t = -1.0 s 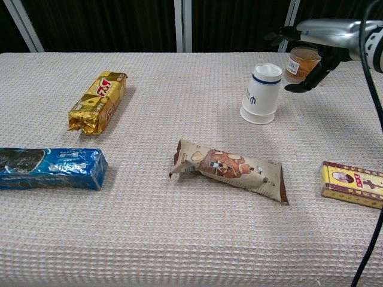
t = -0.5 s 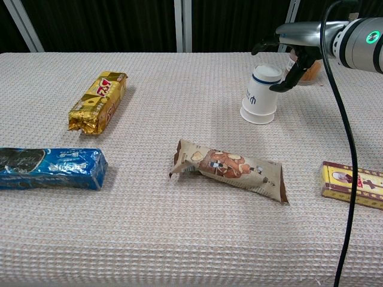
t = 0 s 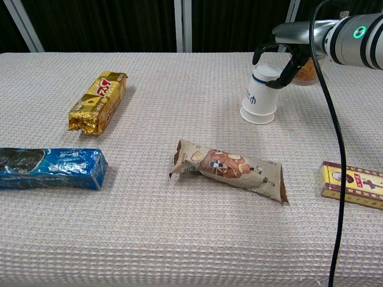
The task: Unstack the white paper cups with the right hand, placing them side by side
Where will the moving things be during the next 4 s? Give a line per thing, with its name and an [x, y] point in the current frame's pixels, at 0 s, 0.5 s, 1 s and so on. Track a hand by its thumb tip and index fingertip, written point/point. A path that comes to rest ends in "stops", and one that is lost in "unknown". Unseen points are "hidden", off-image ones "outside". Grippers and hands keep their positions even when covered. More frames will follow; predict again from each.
white paper cup: [262, 91] [262, 88] [267, 68] [251, 40] [223, 71] [225, 93] [228, 99] stops
silver and black robot hand: [267, 84]/[254, 63] [266, 80]/[255, 65] [272, 58]/[260, 42] [259, 27]/[247, 12] [226, 61]/[214, 45] [228, 86]/[216, 70] [238, 86]/[222, 61] [248, 78]/[227, 39] outside

